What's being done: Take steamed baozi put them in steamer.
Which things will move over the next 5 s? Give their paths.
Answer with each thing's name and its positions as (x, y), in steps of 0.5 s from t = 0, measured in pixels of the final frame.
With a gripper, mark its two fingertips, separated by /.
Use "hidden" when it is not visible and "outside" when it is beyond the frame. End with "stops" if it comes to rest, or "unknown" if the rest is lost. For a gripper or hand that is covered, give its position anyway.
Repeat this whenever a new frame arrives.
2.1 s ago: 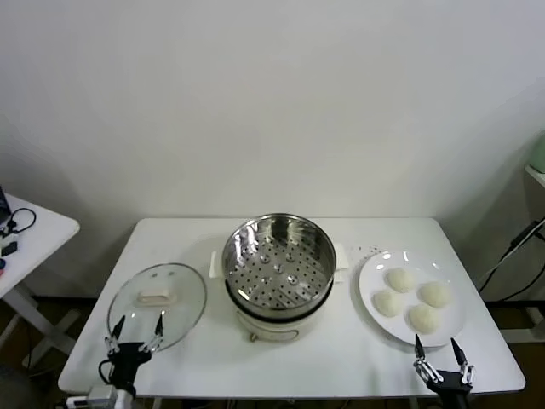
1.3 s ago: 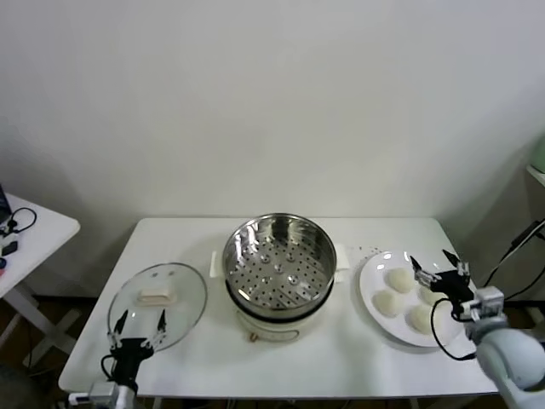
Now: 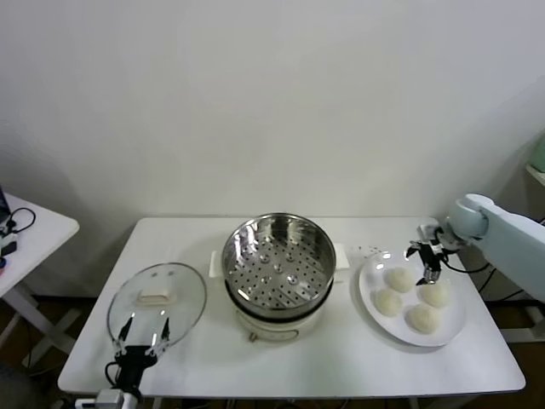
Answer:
white steamed baozi: (400, 279) (399, 279) (399, 279) (397, 275) (371, 263) (329, 246) (293, 234) (280, 240) (275, 242) stops
robot's left gripper: (132, 318)/(168, 318) (130, 321)/(165, 321) (129, 322)/(164, 322) (127, 322)/(163, 322) (124, 322)/(160, 322) stops
robot's right gripper: (406, 258)/(416, 286) (401, 261)/(412, 287) (399, 267)/(409, 291) (400, 269)/(406, 283) (376, 230)/(385, 245) (307, 215)/(324, 227) (283, 233)/(301, 237) (267, 238)/(286, 241) (263, 232)/(293, 239) (327, 229)/(359, 245) (378, 255)/(395, 286)

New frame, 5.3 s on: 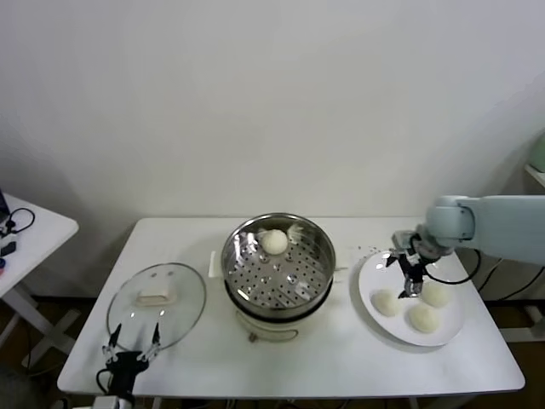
white steamed baozi: (387, 302) (387, 302) (386, 302) (387, 296) (335, 265) (283, 234) (256, 250) (253, 258) (249, 267) stops
robot's right gripper: (387, 271)/(398, 303) (388, 286)/(395, 317) (387, 292)/(392, 314) (387, 284)/(392, 302) (362, 229)/(366, 249) (281, 214)/(284, 236) (254, 244)/(257, 265) (249, 250)/(254, 277) (296, 229)/(306, 260) (397, 248)/(413, 280) (427, 286)/(444, 318)

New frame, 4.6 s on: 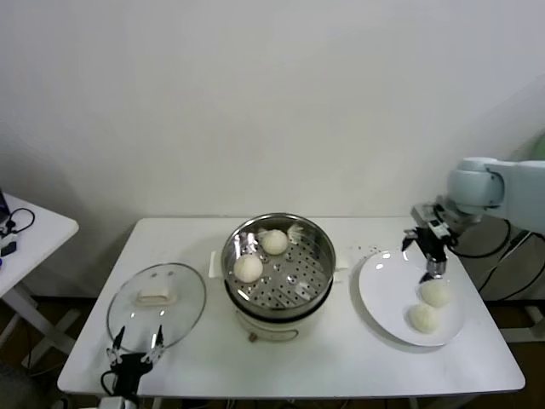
white steamed baozi: (424, 319) (424, 319) (423, 317) (422, 316) (407, 287) (367, 234) (305, 256) (284, 281) (274, 292) stops
robot's right gripper: (407, 257)/(424, 288) (428, 293)/(445, 325) (425, 303)/(441, 335) (421, 305)/(431, 328) (402, 273)/(417, 296) (358, 222)/(379, 244) (293, 248)/(319, 261) (266, 280)/(292, 289) (261, 283)/(294, 292) (328, 228)/(361, 246) (416, 246)/(438, 273)

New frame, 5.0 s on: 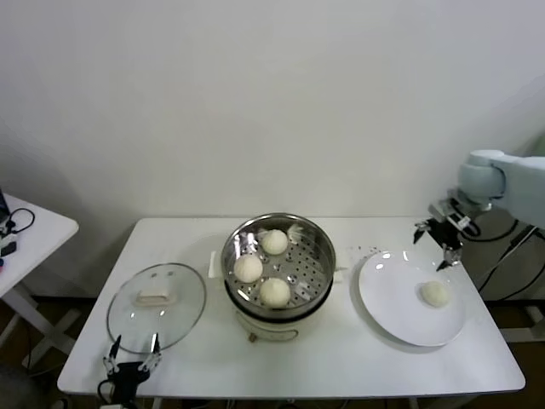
white steamed baozi: (436, 294) (436, 294) (436, 294) (432, 291) (415, 262) (365, 231) (318, 242) (307, 258) stops
robot's right gripper: (416, 246)/(438, 273) (439, 269)/(456, 298) (437, 278)/(451, 307) (435, 284)/(445, 307) (426, 261)/(435, 283) (366, 213)/(374, 237) (319, 234)/(327, 259) (309, 247)/(317, 271) (304, 241)/(313, 270) (315, 211)/(319, 243) (337, 164)/(319, 193)

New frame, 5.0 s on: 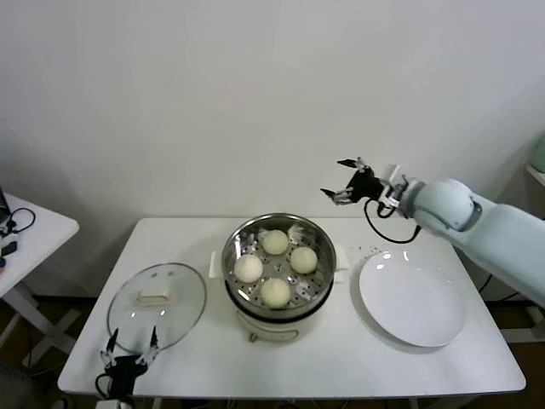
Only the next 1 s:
robot's right gripper: (337, 164)/(319, 193) (378, 174)/(347, 191) (422, 270)/(389, 275)

